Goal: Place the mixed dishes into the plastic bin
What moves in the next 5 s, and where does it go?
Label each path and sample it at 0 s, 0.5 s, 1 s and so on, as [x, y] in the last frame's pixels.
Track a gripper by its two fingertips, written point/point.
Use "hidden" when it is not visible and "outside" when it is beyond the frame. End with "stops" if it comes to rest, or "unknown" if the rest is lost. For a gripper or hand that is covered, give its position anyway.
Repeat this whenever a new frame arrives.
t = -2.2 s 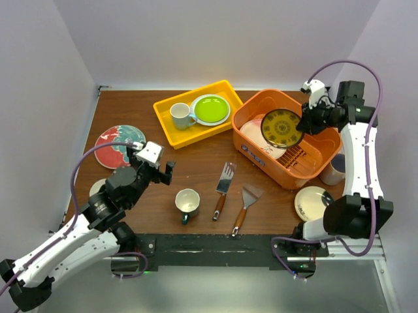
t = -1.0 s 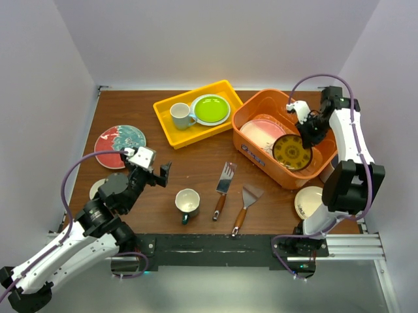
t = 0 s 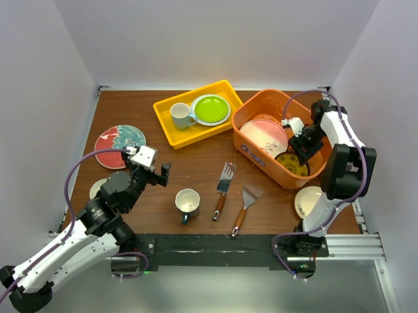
red and teal floral plate: [120, 147] [120, 147] [120, 147] [120, 147] [120, 147] [120, 147] [120, 147] [120, 146] [116, 145] [116, 141] [116, 135]
robot's left gripper: [146, 150]/[171, 161] [145, 150]/[170, 161] [145, 150]/[170, 160] [144, 150]/[169, 158] [144, 154]/[169, 158] [130, 149]/[153, 150] [136, 151]/[149, 156] [134, 151]/[142, 155] [133, 149]/[134, 149] [135, 145]/[135, 145] [131, 138]/[132, 138]
robot's right gripper: [301, 164]/[308, 158] [296, 145]/[311, 134] [275, 143]/[289, 131] [270, 152]/[283, 137] [269, 153]/[282, 139] stops

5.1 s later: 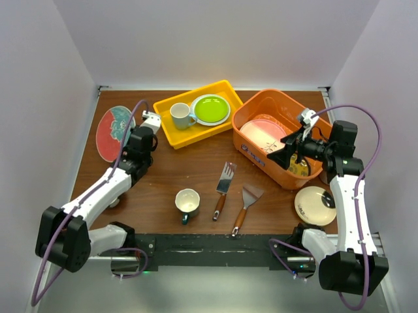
red and teal floral plate: [116, 134] [121, 133] [131, 130] [145, 128] [159, 128] [173, 128] [183, 131] [197, 138] [203, 139] [206, 138] [209, 137]
robot's left gripper: [131, 138]/[132, 138] [135, 138]/[135, 138] [142, 140]/[142, 141] [152, 144]/[153, 145] [161, 145]/[161, 145] [169, 145]/[169, 145] [178, 149]/[178, 149] [193, 156]/[193, 157] [203, 158]/[203, 159] [207, 157]/[207, 157] [210, 157]/[210, 157]
robot's right gripper: [267, 155]/[280, 140] [267, 155]/[280, 140] [267, 155]/[280, 140] [269, 150]/[281, 135] [266, 148]/[276, 131] [261, 148]/[270, 131] [261, 147]/[270, 130] [262, 147]/[273, 128] [264, 142]/[278, 126] [264, 138]/[278, 123] [263, 137]/[277, 122]

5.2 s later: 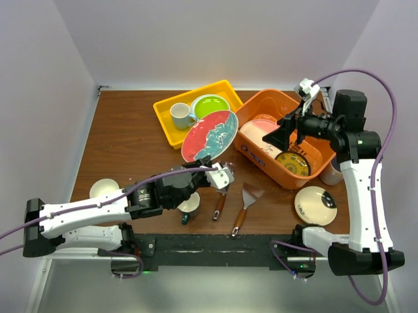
red and teal floral plate: [210, 137] [212, 133] [214, 131] [215, 129] [224, 130] [236, 129] [248, 128] [261, 127] [271, 126] [272, 126] [280, 120]
robot's left gripper: [211, 157]/[211, 157] [214, 155]/[214, 155] [215, 152]/[216, 153] [218, 151]/[219, 152] [226, 153]/[227, 154] [238, 151]/[238, 151] [236, 143]/[246, 166] [185, 124]/[206, 147] [155, 137]/[178, 152] [144, 141]/[169, 152] [145, 141]/[170, 152]
robot's right gripper: [263, 137]/[277, 122] [263, 137]/[277, 122] [263, 137]/[277, 122] [263, 133]/[277, 120] [256, 124]/[269, 117] [252, 120]/[256, 119] [258, 121]/[259, 121] [291, 114]/[291, 114] [292, 116]/[293, 116] [292, 116]/[293, 116] [304, 111]/[304, 111]

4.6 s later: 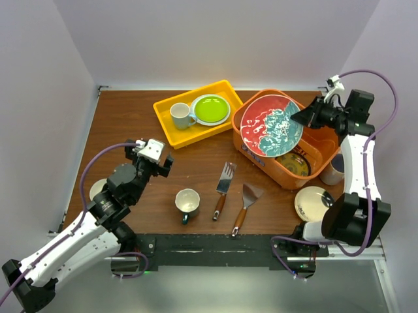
red and teal floral plate: [272, 126] [283, 117] [281, 122] [269, 134] [268, 136] [268, 138] [268, 138] [268, 137] stops
robot's right gripper: [292, 116]/[293, 116] [306, 110]/[307, 110] [299, 120]/[299, 120] [287, 128]/[287, 129] [284, 132]/[287, 133] [283, 137]/[289, 138] [281, 139]/[292, 141] [281, 138]/[297, 139] [285, 134]/[303, 134] [287, 131]/[305, 129] [287, 130]/[306, 126]

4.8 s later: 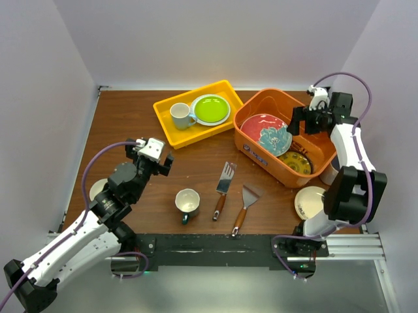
robot's right gripper: [287, 130]/[306, 127] [287, 131]/[305, 126] [287, 131]/[306, 124] [292, 137]/[313, 125] [304, 149]/[326, 136] [321, 158]/[348, 147] [333, 168]/[364, 158] [334, 182]/[364, 173] [330, 197]/[358, 188] [329, 204]/[355, 196] [323, 212]/[345, 204]

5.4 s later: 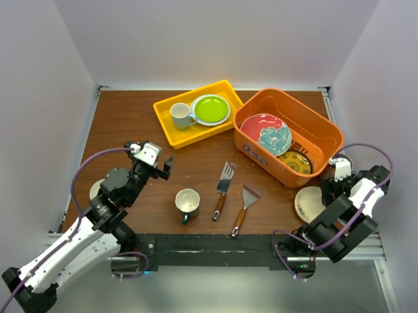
robot's right gripper: [323, 203]/[342, 197] [322, 206]/[341, 200] [327, 215]/[345, 212] [322, 217]/[339, 213] [318, 213]/[334, 209] [318, 211]/[332, 208] [327, 207]/[330, 206] [338, 201]/[339, 200] [324, 209]/[333, 207] [331, 205]/[331, 205] [336, 200]/[337, 200]

